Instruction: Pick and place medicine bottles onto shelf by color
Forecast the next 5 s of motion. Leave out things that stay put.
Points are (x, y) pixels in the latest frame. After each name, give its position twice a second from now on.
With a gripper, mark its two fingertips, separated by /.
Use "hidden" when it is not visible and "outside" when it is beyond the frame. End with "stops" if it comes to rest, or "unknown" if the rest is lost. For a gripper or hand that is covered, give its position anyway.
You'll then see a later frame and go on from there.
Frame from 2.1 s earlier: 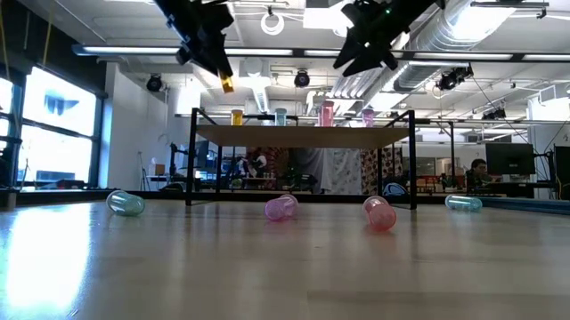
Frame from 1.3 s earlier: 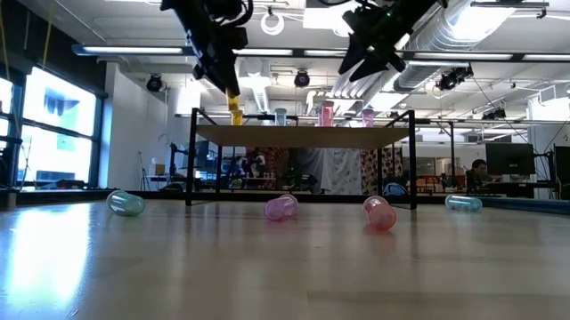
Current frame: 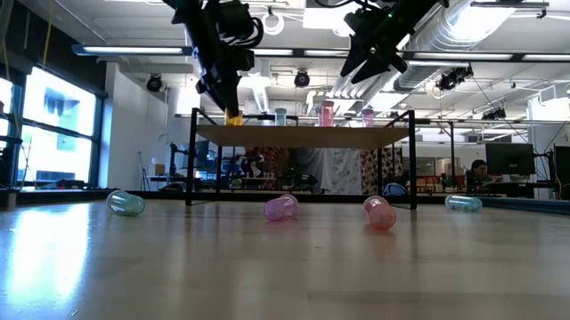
robot's left gripper: (232, 117)/(235, 116) (229, 118)/(234, 117) (228, 118)/(235, 117) (226, 93)/(232, 91) (199, 68)/(209, 59) (167, 72)/(191, 66) (140, 90)/(177, 87) (126, 123)/(170, 120) (113, 166)/(159, 166) (115, 187)/(159, 189) (104, 205)/(148, 210)
robot's right gripper: (342, 76)/(352, 82) (342, 76)/(351, 82) (342, 76)/(351, 83) (343, 77)/(352, 83) (345, 79)/(354, 85) (350, 83)/(357, 89) stops

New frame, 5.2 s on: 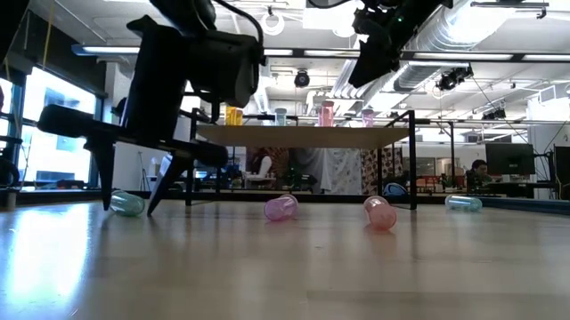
teal medicine bottle: (126, 204) (130, 204) (147, 182) (181, 126) (216, 71) (237, 37) hidden hidden hidden hidden hidden
robot's left gripper: (111, 208)/(148, 212) (120, 209)/(138, 212) (116, 206)/(133, 210) (136, 178)/(150, 178) (199, 97)/(207, 91) (258, 24)/(262, 13) outside outside outside stops
robot's right gripper: (350, 83)/(354, 87) (350, 83)/(354, 87) (350, 83)/(354, 87) (345, 76)/(349, 83) (328, 38)/(332, 54) outside outside outside outside outside outside

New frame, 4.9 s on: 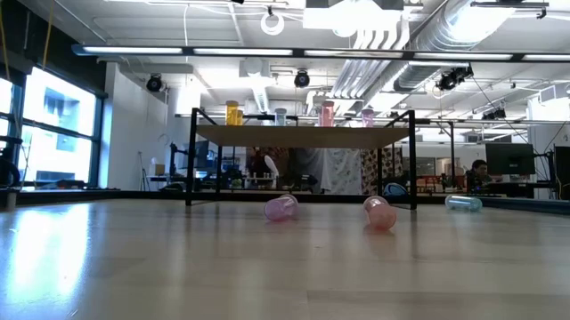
teal medicine bottle: hidden hidden hidden (299, 21) (279, 76) (278, 93) (278, 107) (278, 113) stops
robot's right gripper: outside outside outside (294, 6)/(299, 15) (274, 63)/(280, 68) (270, 88)/(277, 91) (270, 95)/(276, 97) (271, 104)/(277, 106) (271, 105)/(276, 107) stops

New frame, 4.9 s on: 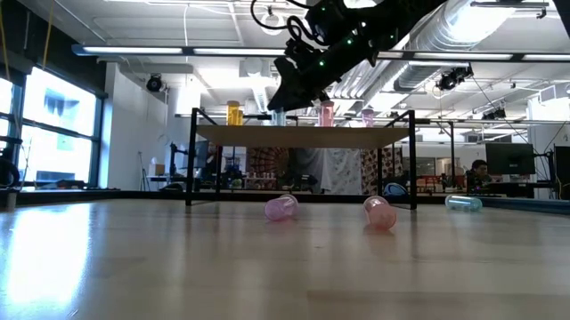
purple medicine bottle: (281, 208) (281, 208) (281, 208) (281, 208) (281, 208) (281, 208) (281, 208) (279, 208) (273, 208) (267, 207) (263, 194)
robot's left gripper: outside outside outside (233, 16)/outside (247, 73)/(266, 55) (252, 146)/(278, 134) (257, 187)/(286, 178) (260, 207)/(291, 200) (250, 222)/(276, 222) (248, 223)/(260, 224) (254, 202)/(263, 200)
robot's right gripper: (270, 108)/(276, 111) (269, 101)/(277, 104) (268, 88)/(276, 91) (285, 49)/(293, 54) (320, 15)/(327, 22) (338, 30)/(345, 36) stops

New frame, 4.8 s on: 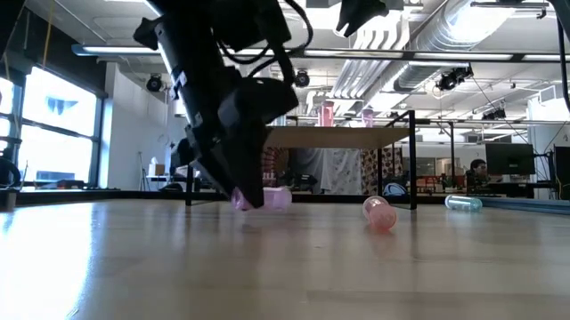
purple medicine bottle: (262, 198) (278, 155) (303, 76) (311, 15) (312, 1) hidden hidden hidden hidden hidden hidden
robot's left gripper: (250, 207)/(260, 206) (263, 178)/(269, 173) (309, 71)/(313, 59) (312, 14)/outside (315, 9)/outside outside outside outside outside outside (316, 1)/outside
robot's right gripper: (339, 31)/(346, 36) (340, 22)/(348, 31) outside/(356, 2) outside outside outside outside outside outside outside outside

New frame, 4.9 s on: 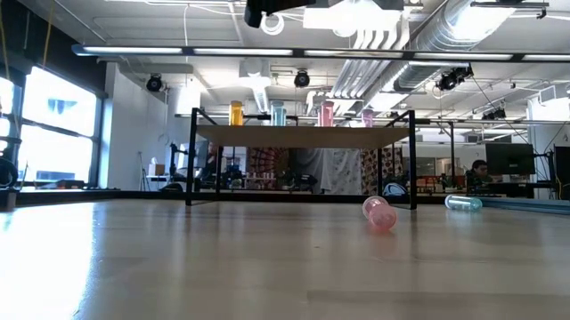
purple medicine bottle: hidden (385, 58) (378, 89) (373, 114) stops
robot's left gripper: outside (313, 9)/outside (312, 12)/outside (310, 13)/outside (310, 13)/outside (310, 13)/outside (310, 13)/outside (310, 14)/outside (309, 18)/outside (300, 40)/(315, 26) (303, 40)/(316, 26)
robot's right gripper: outside (378, 48)/(381, 52) (369, 95)/(372, 97) (364, 108)/(367, 109) (366, 110)/(369, 111) (366, 111)/(370, 112) (366, 112)/(372, 113) (373, 110)/(379, 112) (394, 107)/(400, 111) (426, 88)/(436, 93) (447, 117)/(463, 122)

